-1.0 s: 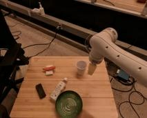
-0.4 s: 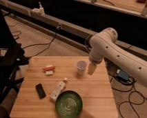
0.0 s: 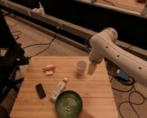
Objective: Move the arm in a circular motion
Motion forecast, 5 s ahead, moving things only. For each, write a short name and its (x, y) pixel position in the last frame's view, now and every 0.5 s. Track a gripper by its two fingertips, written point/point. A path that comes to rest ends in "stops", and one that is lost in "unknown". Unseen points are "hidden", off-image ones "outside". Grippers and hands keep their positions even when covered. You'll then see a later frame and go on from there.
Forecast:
robot's right gripper: (90, 74)/(94, 58) (91, 72)/(94, 61) (92, 67)/(93, 65) (95, 65)/(95, 64) (90, 60)/(91, 59) (78, 63)/(78, 62) (80, 71)/(80, 70) (100, 77)/(100, 76) (105, 66)/(105, 66) (88, 61)/(88, 60) (78, 69)/(78, 68)

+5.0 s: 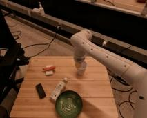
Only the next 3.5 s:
robot's right gripper: (78, 69)/(78, 68) (88, 76)/(88, 75) (104, 70)/(104, 69) (85, 61)/(85, 60) (72, 68)/(72, 68) (83, 76)/(83, 75) (98, 68)/(98, 67) (81, 63)/(81, 62)

